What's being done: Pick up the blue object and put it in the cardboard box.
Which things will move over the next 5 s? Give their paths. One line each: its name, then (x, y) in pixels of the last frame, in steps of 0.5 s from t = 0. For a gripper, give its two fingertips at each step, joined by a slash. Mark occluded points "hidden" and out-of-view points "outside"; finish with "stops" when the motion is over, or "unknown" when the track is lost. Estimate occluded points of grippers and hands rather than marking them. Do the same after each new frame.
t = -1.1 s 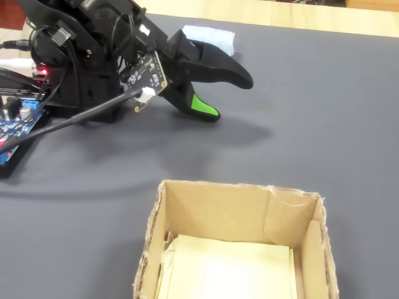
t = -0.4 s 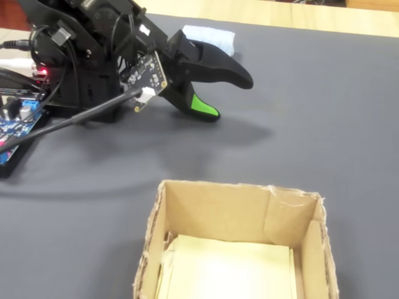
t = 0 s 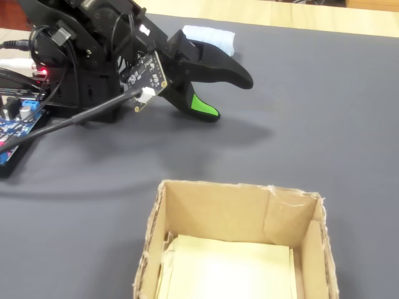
light blue thread spool: (207, 43) (207, 43) (207, 43) (207, 43) (207, 43) (207, 43) (207, 43) (208, 44) (221, 46) (240, 50) (272, 69)
black robot gripper: (218, 116)/(250, 85) (218, 116)/(250, 85) (218, 111)/(249, 75) (208, 95)/(231, 53) (193, 78)/(204, 32) (188, 55)/(199, 19) (196, 37)/(210, 10) (200, 59)/(214, 33) (215, 62)/(230, 34) (228, 67)/(251, 35) (257, 82)/(292, 56)

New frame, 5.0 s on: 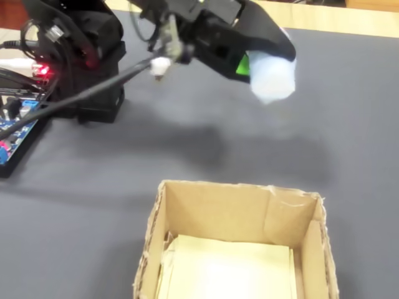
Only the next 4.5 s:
light blue thread spool: (272, 69) (223, 110) (239, 151) (244, 236) (255, 289) stops
black robot gripper: (257, 82)/(292, 56) (203, 113)/(231, 113) (220, 152)/(243, 164) (228, 201)/(242, 235) (240, 179)/(263, 207) (267, 129)/(312, 100) (261, 100)/(304, 61) (250, 89)/(289, 45) (230, 106)/(265, 64) (218, 115)/(251, 76)

